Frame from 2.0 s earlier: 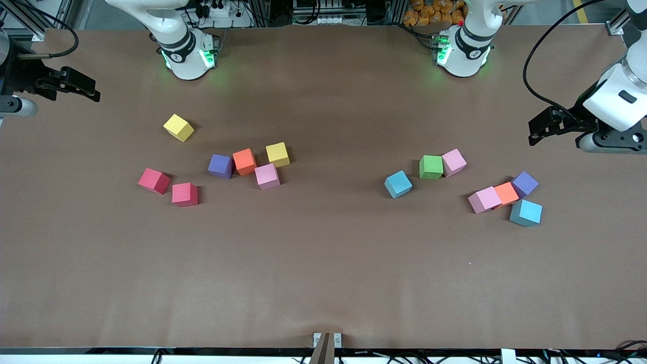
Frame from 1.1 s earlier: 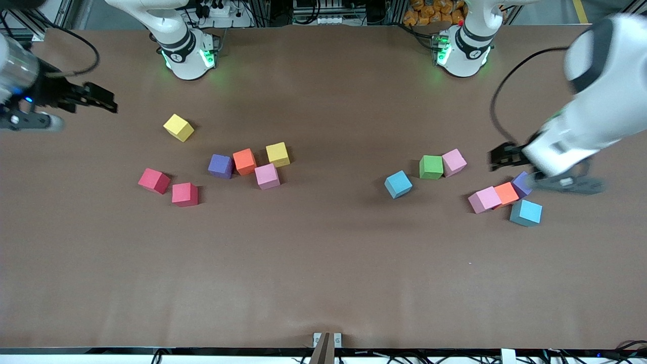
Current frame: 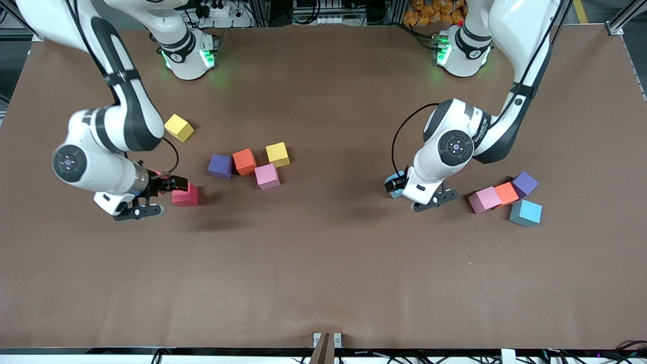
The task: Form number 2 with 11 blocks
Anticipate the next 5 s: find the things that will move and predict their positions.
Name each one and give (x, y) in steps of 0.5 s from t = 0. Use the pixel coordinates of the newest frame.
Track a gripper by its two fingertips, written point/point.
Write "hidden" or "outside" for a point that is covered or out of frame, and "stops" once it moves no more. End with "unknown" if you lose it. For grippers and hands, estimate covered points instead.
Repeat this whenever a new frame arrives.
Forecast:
light blue cube: (398, 184) (398, 184) (398, 184) (397, 184) (382, 178) hidden hidden hidden hidden hidden hidden
red cube: (185, 194) (185, 194) (185, 194) (187, 194) (187, 195) (187, 191) (203, 182) (211, 177) (222, 170) (233, 163) hidden
robot's left gripper: (393, 188)/(419, 179) (395, 188)/(418, 176) (392, 189)/(415, 177) (389, 189)/(409, 179) (374, 179)/(388, 173) (342, 134)/(358, 133) (328, 103)/(343, 104) (321, 96)/(335, 96) (320, 96)/(336, 96) (318, 100)/(342, 99) (348, 125)/(375, 121)
robot's right gripper: (157, 193)/(184, 188) (169, 200)/(195, 194) (173, 197)/(198, 192) (175, 195)/(198, 190) (178, 195)/(194, 191) (177, 191)/(193, 186) (194, 181)/(210, 176) (200, 177)/(217, 171) (214, 170)/(231, 164) (229, 161)/(244, 150) (233, 160)/(244, 145)

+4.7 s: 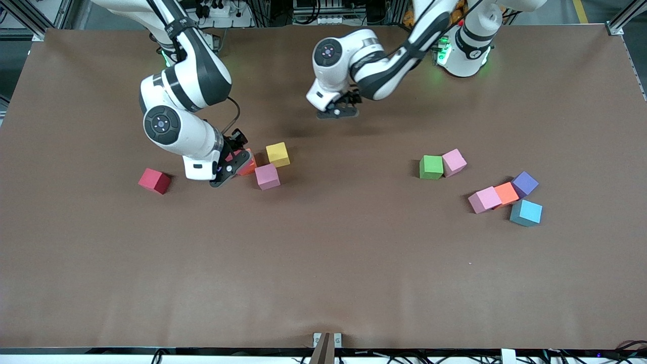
red cube: (238, 160) hidden hidden (298, 113) (302, 104) (306, 101) (308, 100) stops
robot's left gripper: (328, 108)/(353, 106) (365, 138)/(393, 136) (397, 157)/(425, 160) (430, 175)/(457, 177) (428, 176)/(455, 178) (427, 179)/(454, 182) (420, 178)/(446, 182) (412, 175)/(438, 180) (412, 175)/(437, 179) (416, 176)/(441, 181) (418, 174)/(443, 178)
robot's right gripper: (229, 163)/(242, 150) (242, 155)/(251, 138) (275, 136)/(279, 118) (297, 117)/(297, 102) (299, 109)/(299, 95) (304, 109)/(303, 95) (306, 106)/(306, 92) (307, 106)/(307, 93) (309, 105)/(309, 92) (309, 106)/(310, 86) (309, 106)/(310, 86)

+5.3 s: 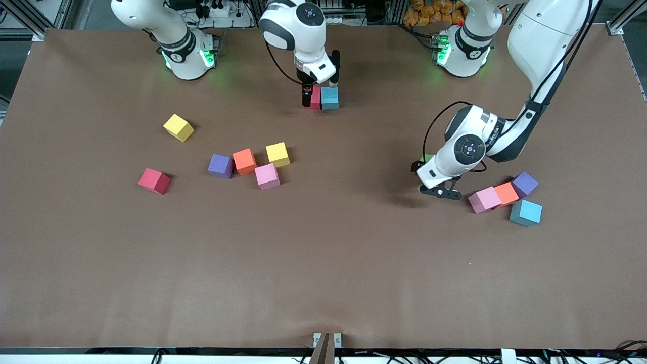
green cube: (432, 167) (432, 167) (432, 167) (432, 167) (430, 166) (411, 159) hidden hidden hidden (353, 124) (358, 121)
pink cube: (267, 176) (267, 176) (267, 176) (267, 176) (267, 176) (267, 176) (268, 177) (265, 181) (257, 179) (246, 175) (237, 170)
robot's left gripper: (418, 173)/(443, 178) (417, 171)/(442, 175) (417, 166)/(442, 169) (418, 164)/(443, 168) (421, 166)/(437, 168) (404, 159)/(419, 161) (360, 139)/(375, 141) (353, 128)/(368, 125) (355, 129)/(366, 119) (350, 131)/(357, 119) (355, 131)/(356, 117)
robot's right gripper: (307, 106)/(308, 84) (289, 121)/(296, 98) (246, 164)/(265, 143) (246, 175)/(270, 161) (256, 184)/(280, 174) (254, 184)/(278, 175) (256, 182)/(278, 176) (257, 186)/(273, 181) (247, 185)/(264, 179) (241, 183)/(254, 172) (230, 176)/(243, 163)

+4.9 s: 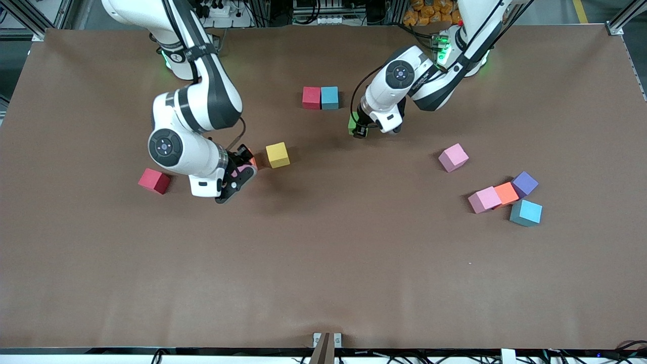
green cube: (358, 122) (358, 116) (359, 109) (355, 102) (353, 98) stops
pink cube: (242, 170) (222, 169) (207, 168) stops
robot's left gripper: (355, 133)/(358, 119) (355, 124)/(355, 110) (357, 119)/(356, 105) (353, 112)/(352, 98) (351, 109)/(350, 96) stops
robot's right gripper: (236, 176)/(249, 163) (209, 178)/(222, 164) (202, 178)/(216, 165) stops

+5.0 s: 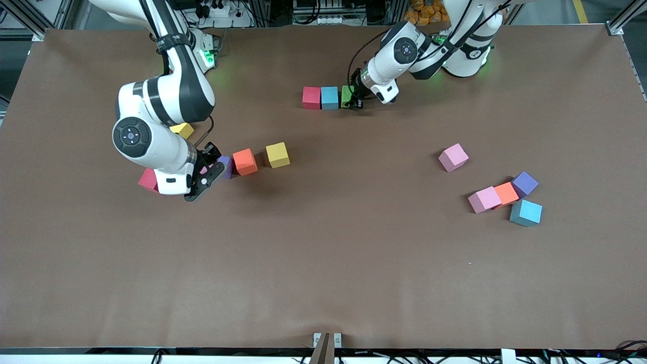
pink cube: (207, 168) (207, 168) (207, 168) (207, 168) (207, 168) (209, 168) (233, 164) (274, 156) (300, 149) (307, 145) (327, 137)
robot's left gripper: (347, 106)/(348, 92) (347, 107)/(348, 93) (346, 108)/(347, 94) (346, 108)/(346, 95) (346, 109)/(346, 95) (345, 110)/(346, 93) (344, 113)/(346, 91) (348, 117)/(350, 95) (344, 113)/(348, 91) (349, 120)/(355, 96) (376, 138)/(390, 118)
robot's right gripper: (203, 178)/(216, 164) (203, 178)/(216, 164) (203, 178)/(216, 164) (203, 178)/(216, 164) (203, 178)/(216, 164) (203, 178)/(216, 164) (221, 172)/(236, 161) (262, 161)/(279, 154) (291, 151)/(307, 147) (298, 149)/(315, 146) (320, 136)/(336, 134)

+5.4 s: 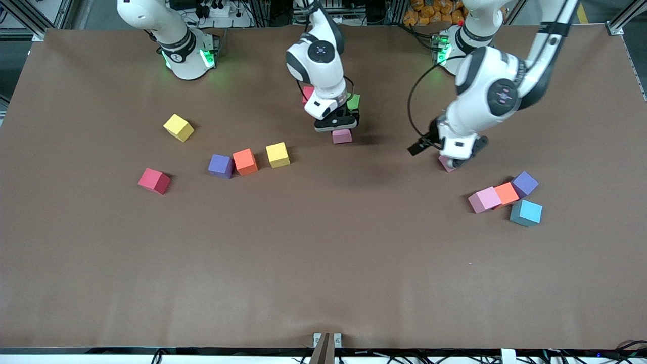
pink cube: (342, 131) (345, 125) (347, 119) (349, 116) stops
pink cube: (454, 157) (454, 157) (454, 157) (454, 157) (454, 157) (454, 157) (454, 157) (454, 157) (454, 158) (436, 158) (413, 159)
robot's left gripper: (412, 151)/(433, 134) (430, 154)/(455, 142) (460, 160)/(485, 152) (461, 162)/(487, 155) (457, 167)/(481, 160) (453, 168)/(477, 161) (450, 164)/(473, 156) (449, 163)/(472, 154) (447, 163)/(470, 154) (447, 163)/(462, 157) (431, 168)/(446, 164)
robot's right gripper: (334, 134)/(349, 132) (339, 128)/(354, 127) (340, 121)/(356, 120) (342, 117)/(357, 116) (341, 116)/(357, 115) (335, 116)/(359, 114) (331, 124)/(356, 123) (281, 161)/(309, 159) (235, 186)/(264, 182) (257, 176)/(282, 169) (264, 163)/(289, 157)

